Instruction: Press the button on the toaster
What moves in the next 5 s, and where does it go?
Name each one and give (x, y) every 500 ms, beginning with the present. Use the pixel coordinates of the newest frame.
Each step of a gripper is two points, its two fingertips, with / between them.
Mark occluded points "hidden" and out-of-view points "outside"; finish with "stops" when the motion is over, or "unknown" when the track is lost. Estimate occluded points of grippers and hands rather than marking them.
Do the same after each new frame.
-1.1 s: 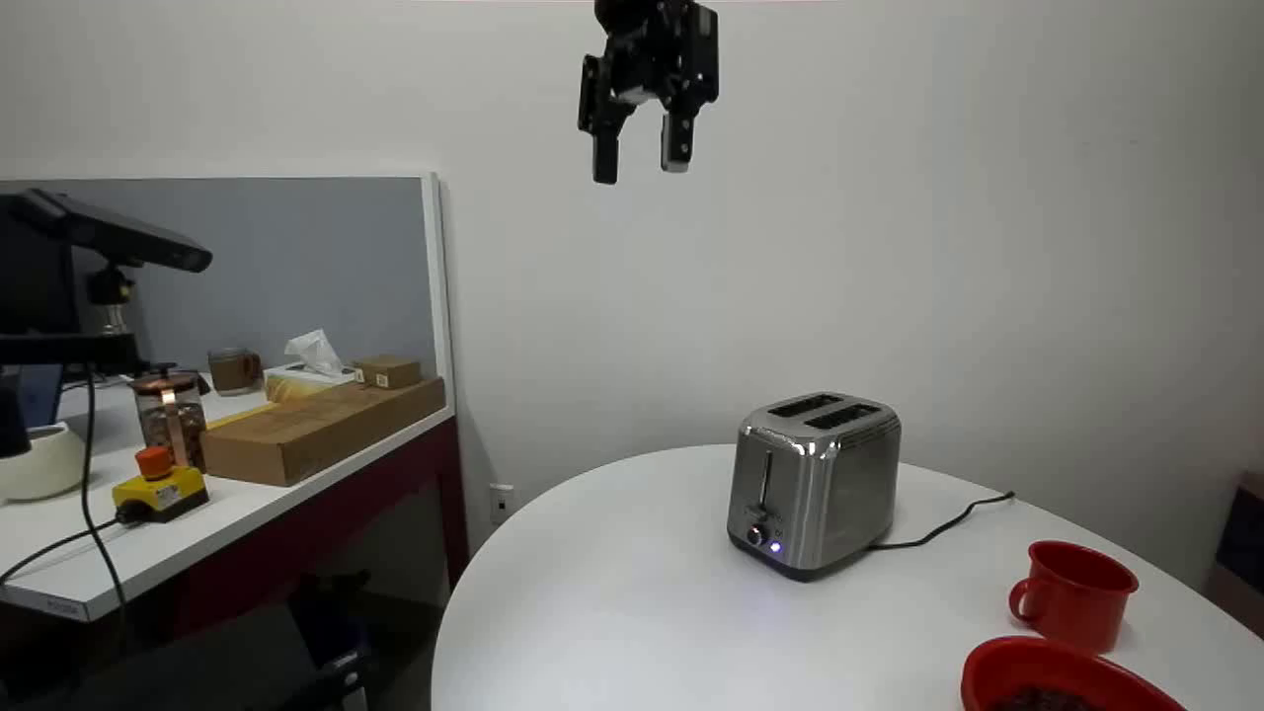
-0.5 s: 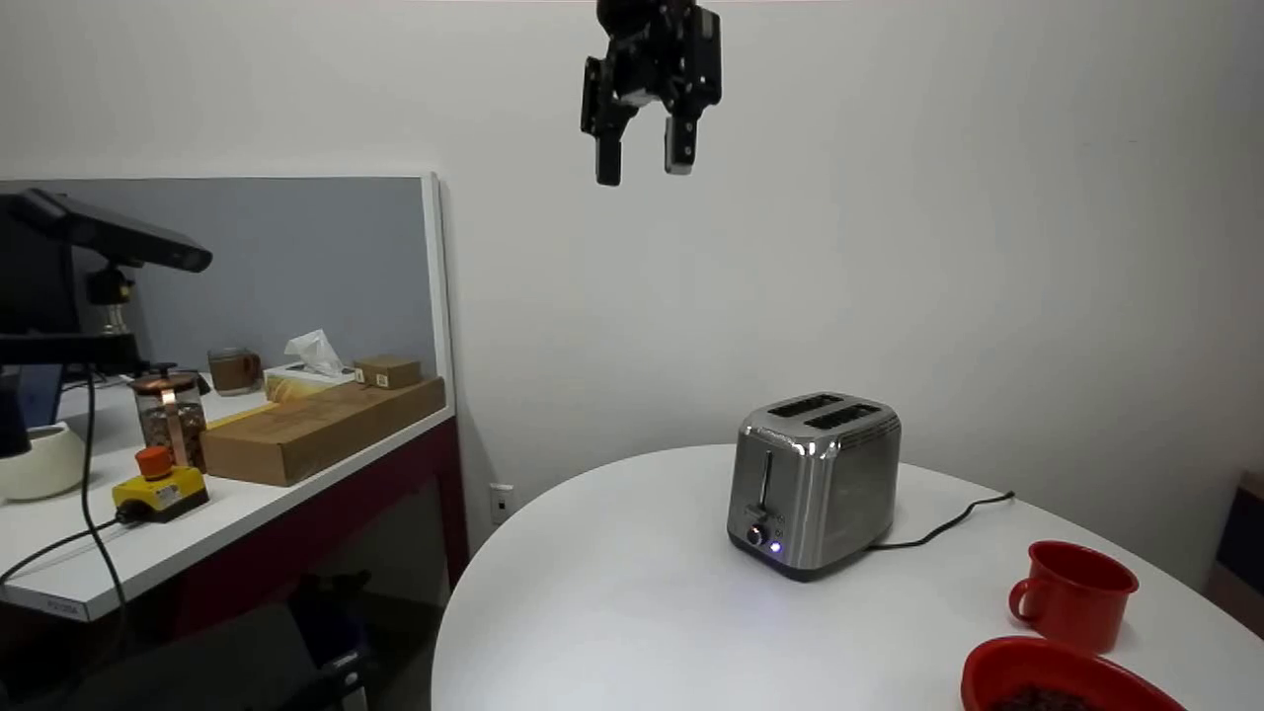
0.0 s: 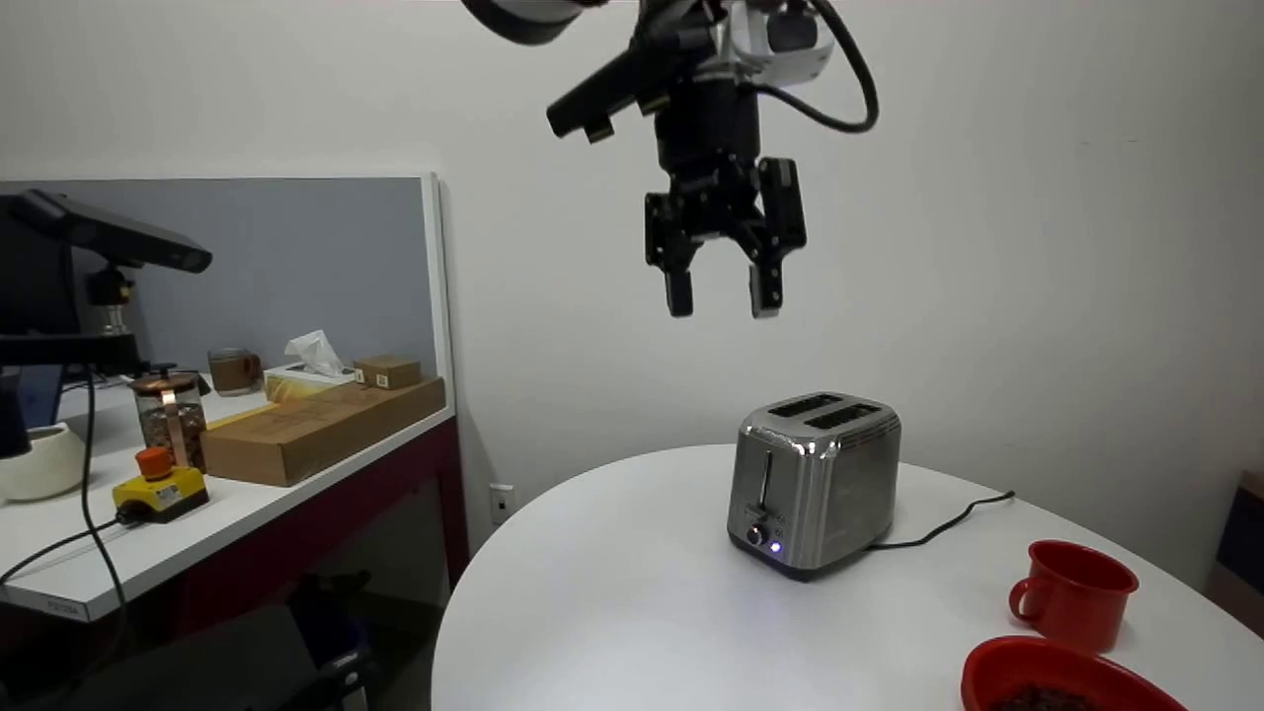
gripper: (766, 317)/(689, 318) (802, 504)/(715, 478) (817, 608)/(734, 576) (816, 628)/(742, 594) (823, 612)/(755, 579) (813, 597)/(749, 567) (819, 586)/(755, 559) (828, 590)/(762, 563) stops

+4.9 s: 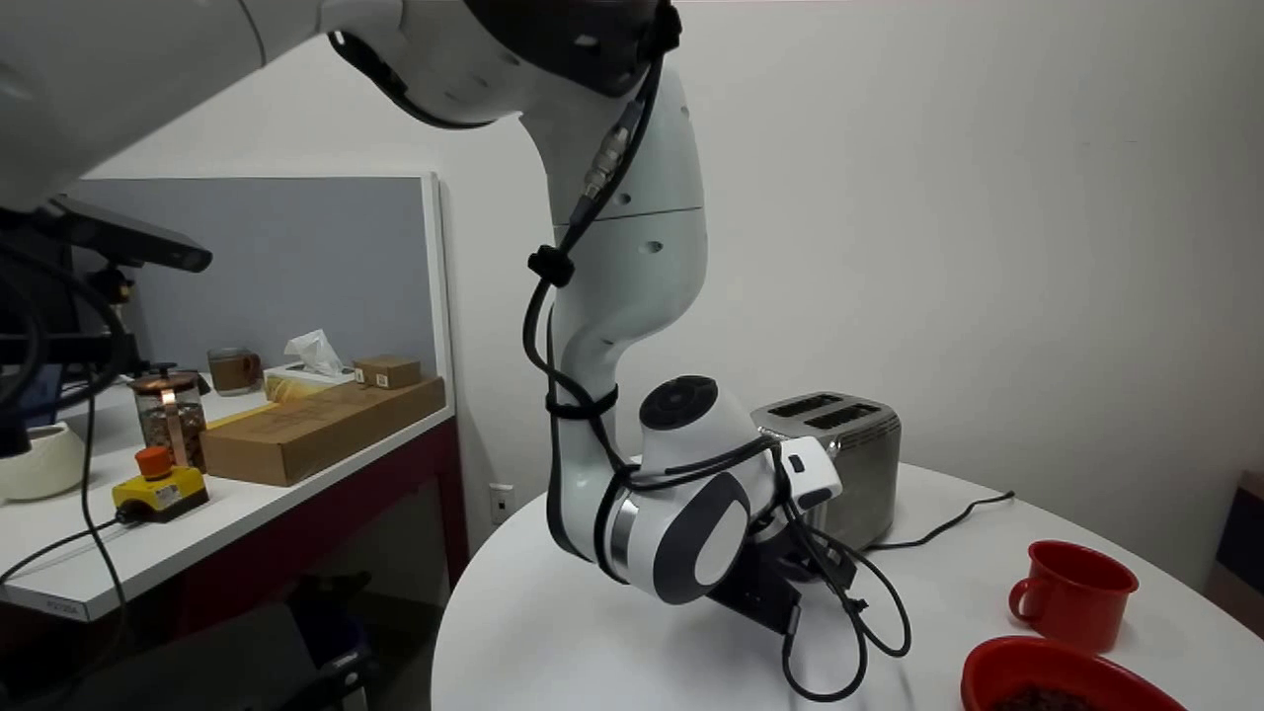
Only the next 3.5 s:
gripper: (832, 585)/(768, 558) (832, 585)/(769, 558) (833, 585)/(769, 558) (836, 575)/(772, 550) (833, 592)/(769, 564) (784, 591)/(723, 554) (669, 555)/(618, 510) (650, 492)/(595, 454)

